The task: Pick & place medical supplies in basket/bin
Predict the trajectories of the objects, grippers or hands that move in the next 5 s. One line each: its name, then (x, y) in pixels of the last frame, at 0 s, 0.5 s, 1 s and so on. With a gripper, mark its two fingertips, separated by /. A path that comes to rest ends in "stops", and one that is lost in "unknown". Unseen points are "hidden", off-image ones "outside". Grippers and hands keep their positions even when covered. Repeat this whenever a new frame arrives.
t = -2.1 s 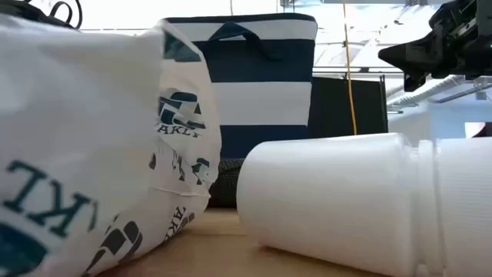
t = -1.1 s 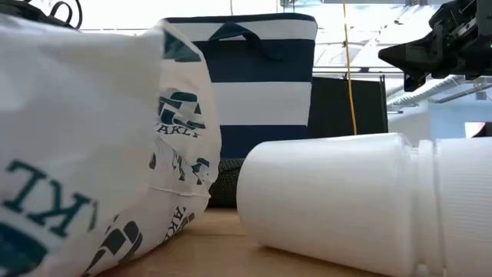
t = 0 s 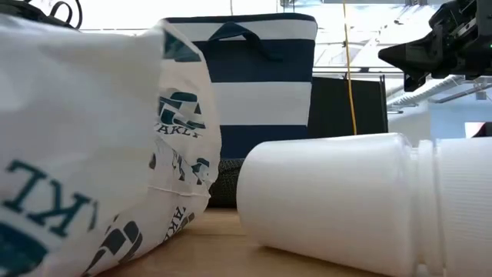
black mesh bandage roll: (224, 183) (224, 183) (224, 183) (224, 183) (224, 183) (224, 183) (224, 183) (224, 183) (224, 153) (224, 123) (224, 92)
robot's left gripper: (149, 65)/(147, 64) (149, 65)/(147, 64) (149, 65)/(147, 64) (149, 60)/(148, 59) (152, 54)/(151, 51) outside outside (222, 34)/(205, 13) (231, 101)/(215, 95) (230, 144)/(217, 153) (226, 84)/(221, 82)
robot's right gripper: (382, 58)/(382, 58) (382, 58)/(382, 58) (382, 58)/(382, 58) (382, 58)/(382, 58) (382, 58)/(382, 58) (382, 60)/(382, 60) (381, 69)/(381, 69) stops

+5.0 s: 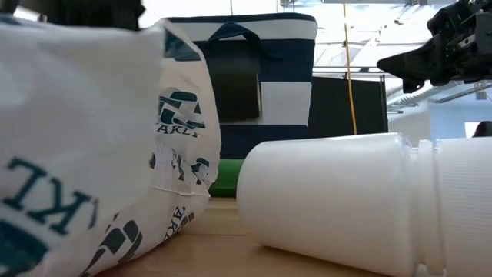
black mesh bandage roll: (224, 92) (145, 5) hidden (125, 11) hidden hidden hidden hidden hidden hidden hidden
robot's left gripper: (226, 84)/(221, 82) outside outside outside outside (272, 80)/(272, 80) (275, 126)/(275, 126) (264, 146)/(263, 148) (292, 86)/(296, 89) outside outside
robot's right gripper: (381, 68)/(381, 68) (381, 68)/(381, 68) (381, 68)/(381, 68) (381, 68)/(381, 68) (381, 68)/(381, 68) (382, 77)/(382, 77) (382, 77)/(382, 77) (382, 77)/(382, 77) (382, 77)/(382, 77) (382, 79)/(382, 79) (380, 57)/(380, 57)

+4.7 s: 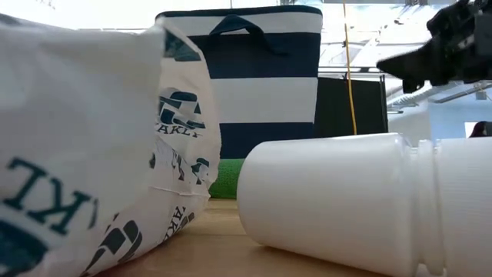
green bandage roll: (227, 178) (227, 178) (227, 178) (227, 178) (227, 178) (227, 178) (227, 178) (229, 166) (233, 146) hidden hidden
robot's left gripper: outside outside (164, 19)/(164, 19) (154, 46)/(154, 45) (155, 58)/(154, 57) (153, 66)/(153, 65) (152, 69)/(152, 68) stops
robot's right gripper: (381, 73)/(381, 73) (380, 57)/(380, 57) (379, 63)/(379, 63) (383, 29)/(383, 29) outside outside (220, 101)/(228, 100) (250, 164)/(254, 151) (231, 128)/(233, 126) outside outside

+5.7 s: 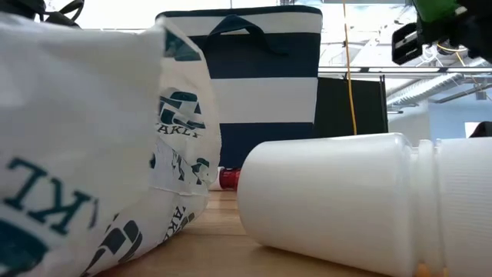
robot's right gripper: outside outside (274, 3)/(275, 8) (246, 84)/(247, 84) (240, 128)/(241, 127) (253, 47)/(254, 48) (234, 73)/(235, 74) (232, 151)/(232, 151) (238, 163)/(238, 163) (234, 94)/(237, 95) outside

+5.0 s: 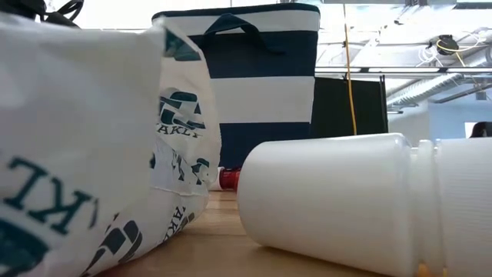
red bottle with white cap: (232, 178) (232, 178) (232, 178) (232, 178) (232, 178) (232, 178) (232, 178) (232, 178) (232, 178) (231, 177) (228, 169)
robot's left gripper: (152, 73)/(151, 73) (152, 73)/(151, 73) (153, 75)/(153, 74) (153, 76)/(153, 76) (158, 14)/(157, 13) (216, 6)/(215, 6) (267, 43)/(267, 44) (276, 90)/(268, 101) (282, 130)/(269, 150) (281, 148)/(270, 154) (285, 123)/(276, 124)
robot's right gripper: outside outside (393, 15)/(393, 15) (390, 32)/(390, 32) (391, 35)/(391, 35) (391, 37)/(391, 37) stops

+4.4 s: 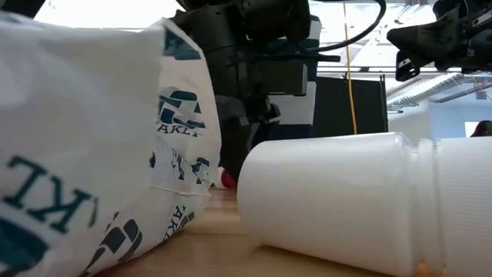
red bottle with white cap: (232, 178) (228, 169) hidden (120, 2) (124, 14) (124, 12) hidden hidden hidden hidden hidden
robot's left gripper: (282, 146)/(271, 154) (282, 141)/(273, 143) outside outside (166, 3)/outside (165, 11)/outside outside (254, 12)/(258, 10) (283, 92)/(285, 92) (284, 127)/(284, 125) (266, 161)/(265, 157)

